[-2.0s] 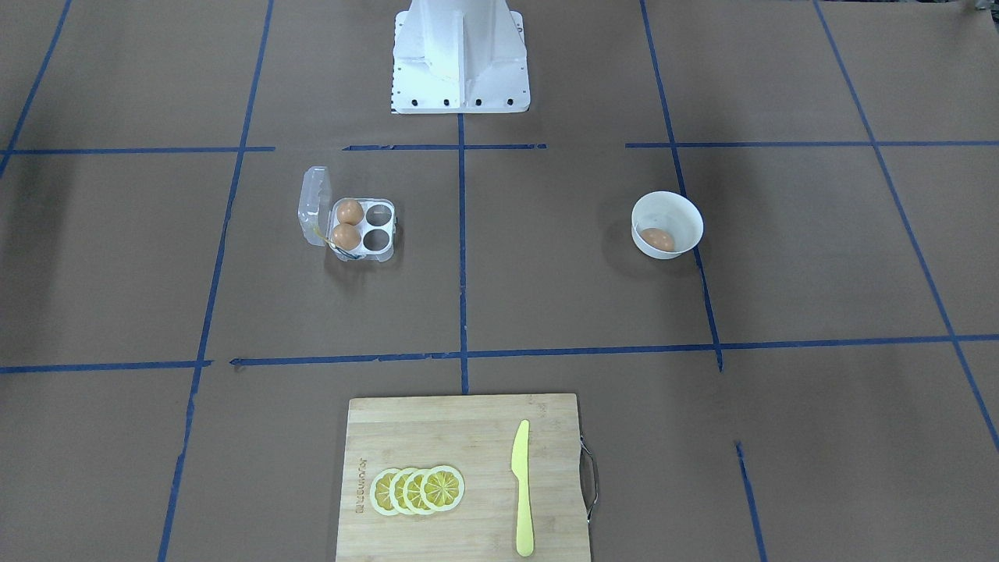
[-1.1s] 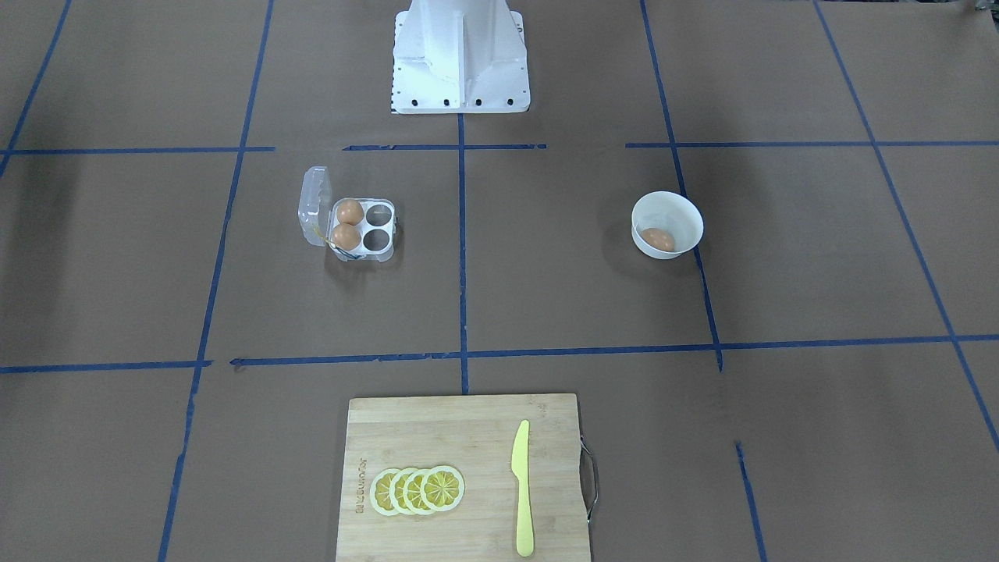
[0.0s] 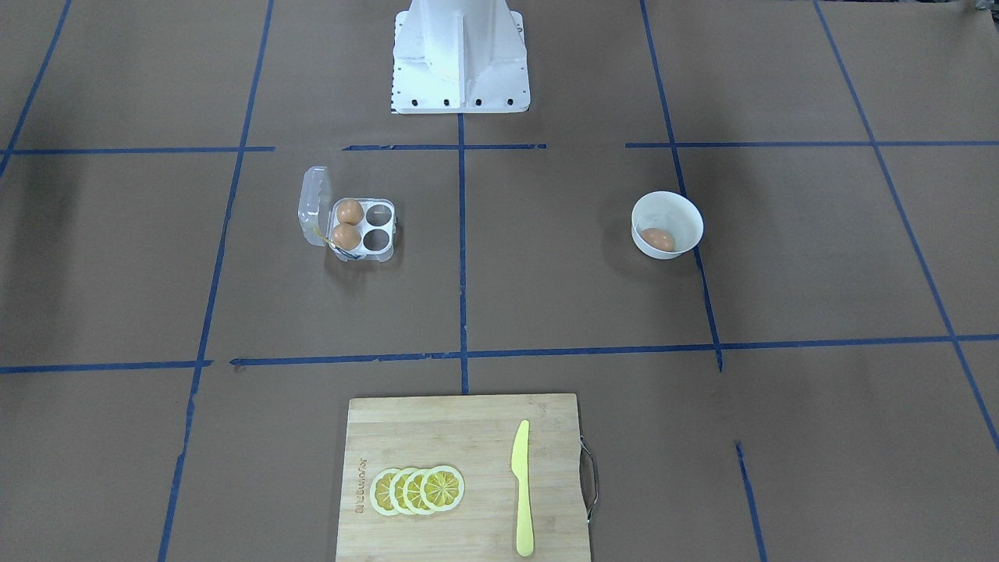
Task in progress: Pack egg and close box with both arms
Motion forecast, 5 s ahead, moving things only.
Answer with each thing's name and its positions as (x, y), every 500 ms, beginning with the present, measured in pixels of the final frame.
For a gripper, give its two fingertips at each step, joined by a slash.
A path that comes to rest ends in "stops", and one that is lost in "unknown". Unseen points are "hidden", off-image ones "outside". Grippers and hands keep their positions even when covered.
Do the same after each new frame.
robot's left gripper: outside/(995, 194) (925, 220)/(875, 208) (791, 219)/(751, 220) (720, 227)/(688, 242) (693, 226)/(665, 246) (685, 223)/(657, 244) (678, 224)/(655, 243) (674, 225)/(653, 241) (670, 226)/(649, 242) (668, 230)/(648, 245) (662, 235)/(643, 250)

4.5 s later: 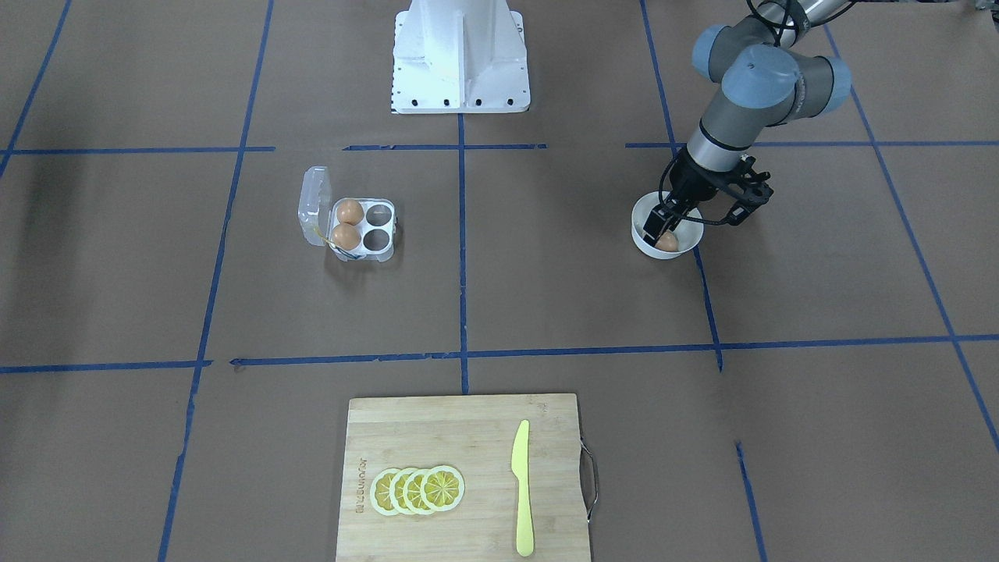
brown egg: (665, 242) (666, 243) (666, 243) (666, 244) (664, 242) (658, 232) (633, 225) (553, 225) (479, 222) (414, 215) (378, 211)
robot's left gripper: (668, 230)/(648, 245) (662, 236)/(644, 250) (661, 238)/(645, 251) (663, 238)/(647, 250) (658, 234)/(643, 246) (653, 225)/(637, 237) (645, 214)/(629, 225) (578, 217)/(559, 225) (469, 217)/(446, 224) (393, 204)/(368, 209) (383, 202)/(358, 207)

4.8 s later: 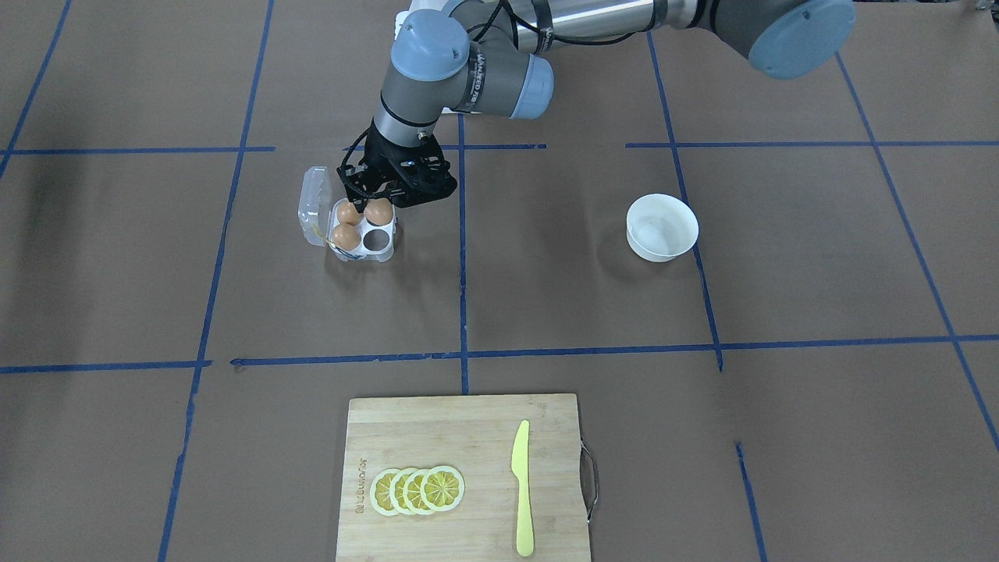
robot's left gripper: (384, 203)/(359, 208) (384, 199)/(357, 205) (390, 195)/(351, 203) (416, 208)/(376, 214) (521, 226)/(480, 227) (630, 265)/(587, 262) (728, 288)/(683, 283) (904, 290)/(851, 280) outside outside outside
robot's right gripper: outside outside outside (8, 235)/outside (196, 246)/(141, 260) (407, 215)/(355, 223) (454, 186)/(400, 195) (384, 180)/(325, 187) (214, 202)/(152, 208) (0, 211)/outside outside

